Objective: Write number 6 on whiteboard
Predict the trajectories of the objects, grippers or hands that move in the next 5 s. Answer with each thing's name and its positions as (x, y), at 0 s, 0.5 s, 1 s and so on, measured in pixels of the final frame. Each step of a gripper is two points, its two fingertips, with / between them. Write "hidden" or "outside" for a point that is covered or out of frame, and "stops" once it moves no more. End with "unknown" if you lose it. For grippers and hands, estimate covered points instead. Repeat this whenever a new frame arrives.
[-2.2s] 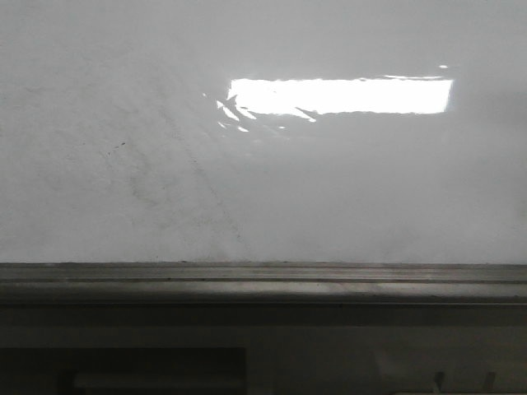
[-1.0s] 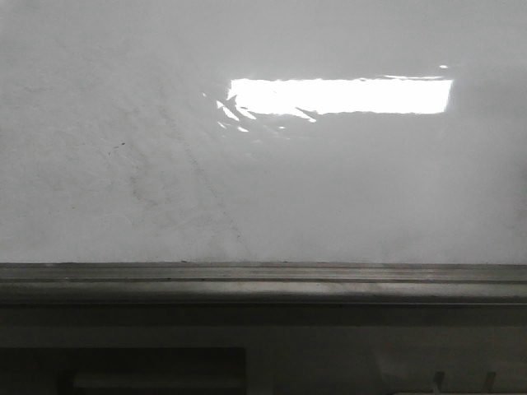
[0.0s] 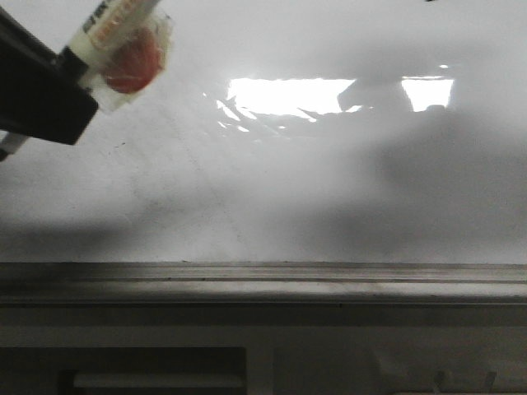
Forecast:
whiteboard marker with taped red magnet: (103, 53) (138, 70) (142, 66) (150, 64) (293, 32) (337, 23) (340, 77) (304, 76) (232, 71) (182, 54) (164, 54)
left gripper: (86, 123)/(64, 82) (118, 142)/(95, 103) (125, 129)/(98, 91) (140, 103)/(103, 62) outside outside outside outside outside (182, 84)/(144, 53) (176, 80)/(142, 52)
right gripper: outside (264, 16)/(276, 0) (206, 38)/(229, 16) (185, 4)/(206, 26) (350, 0)/(361, 0) outside (374, 40)/(397, 51) (337, 32)/(363, 45) outside outside outside

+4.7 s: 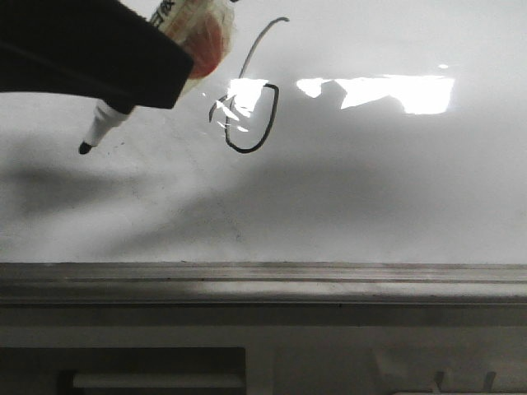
whiteboard marker with taped red magnet: (166, 56) (163, 53) (163, 51) (86, 28) (64, 43) (51, 52) stops
left gripper: (182, 84)/(144, 53) (171, 78)/(140, 51) (169, 69)/(138, 45) (119, 14)/(91, 13) (88, 42)/(62, 45) (69, 59)/(45, 64) outside outside outside outside outside

